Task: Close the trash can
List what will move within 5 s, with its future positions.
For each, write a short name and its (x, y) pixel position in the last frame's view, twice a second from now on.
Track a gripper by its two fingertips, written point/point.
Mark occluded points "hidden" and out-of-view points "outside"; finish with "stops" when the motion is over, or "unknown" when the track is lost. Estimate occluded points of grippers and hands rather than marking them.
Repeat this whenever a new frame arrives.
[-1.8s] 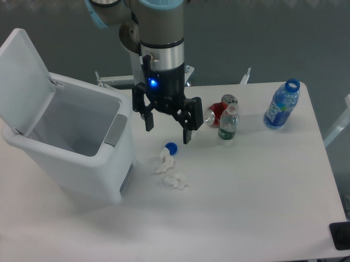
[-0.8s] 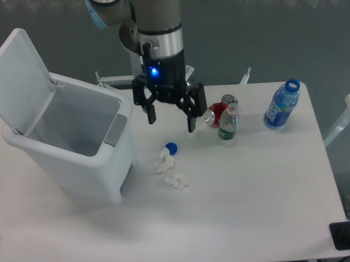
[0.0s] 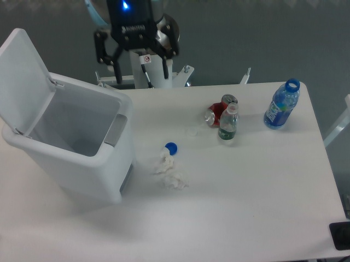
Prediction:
gripper: (164, 76)/(121, 81) (127, 51)/(80, 50) (98, 40)/(50, 32) (59, 45)/(29, 36) (28, 36)/outside outside outside outside outside outside outside

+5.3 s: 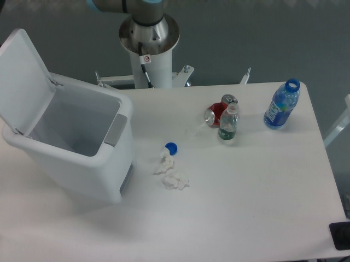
white trash can lid: (22, 83) (22, 83) (32, 87) (42, 91) (50, 96) (57, 104) (62, 108) (64, 111) (65, 113) stops
gripper: outside outside outside (8, 88)/outside (37, 99)/(22, 93) (59, 106)/(44, 100) (81, 109)/(67, 104) (96, 110)/(82, 106) (103, 114)/(88, 110) (104, 118)/(90, 114) (104, 121)/(91, 117)

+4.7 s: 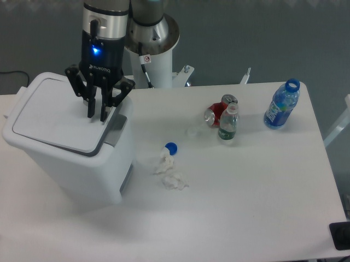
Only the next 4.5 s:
gripper: (104, 119)/(90, 115) (105, 123)/(91, 119) (105, 126)/(92, 122) (105, 125)/(92, 122) (106, 126)/(92, 122) (106, 127)/(92, 124) (105, 127)/(92, 124) (106, 128)/(92, 124) (103, 119)/(83, 113) (134, 111)/(94, 101)

